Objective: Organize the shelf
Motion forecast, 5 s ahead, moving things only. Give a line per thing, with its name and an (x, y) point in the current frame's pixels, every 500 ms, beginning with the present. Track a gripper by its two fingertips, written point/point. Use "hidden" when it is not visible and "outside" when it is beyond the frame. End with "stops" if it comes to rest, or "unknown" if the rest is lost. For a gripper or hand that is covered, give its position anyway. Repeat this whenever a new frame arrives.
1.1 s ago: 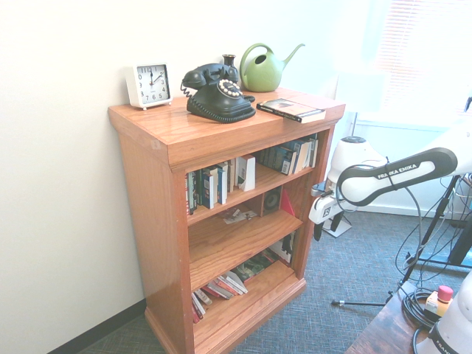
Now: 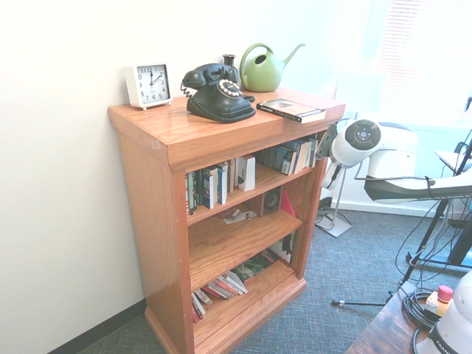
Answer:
dark paperback book: (291, 110) (291, 110) (291, 110) (291, 110) (291, 110) (291, 109) (302, 112) (329, 121) (335, 147) (320, 174) (303, 181)
robot gripper: (324, 190)/(336, 169) (323, 167)/(330, 138) (308, 146)/(314, 116) (298, 133)/(304, 105) (299, 126)/(302, 109) (300, 120)/(302, 111) (311, 122)/(313, 116) (336, 133)/(339, 128) (341, 158)/(345, 153) (325, 183)/(329, 179) (307, 189)/(311, 185)

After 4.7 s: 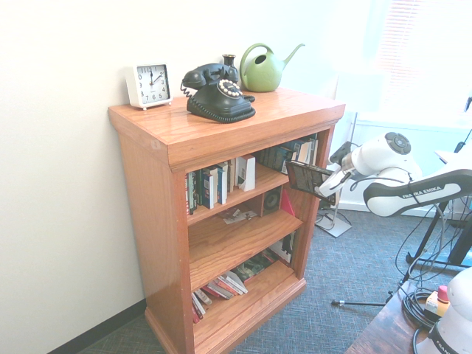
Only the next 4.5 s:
dark paperback book: (312, 182) (296, 181) (289, 177) (281, 174) (274, 172) (268, 171) (262, 171) (259, 171) stops
robot gripper: (316, 190)/(321, 187) (300, 188)/(305, 184) (292, 185)/(297, 182) (284, 182)/(289, 179) (277, 180)/(281, 177) (269, 180)/(274, 176) (262, 179)/(267, 174) (259, 179)/(268, 173) (259, 181)/(274, 172) (260, 182)/(277, 172)

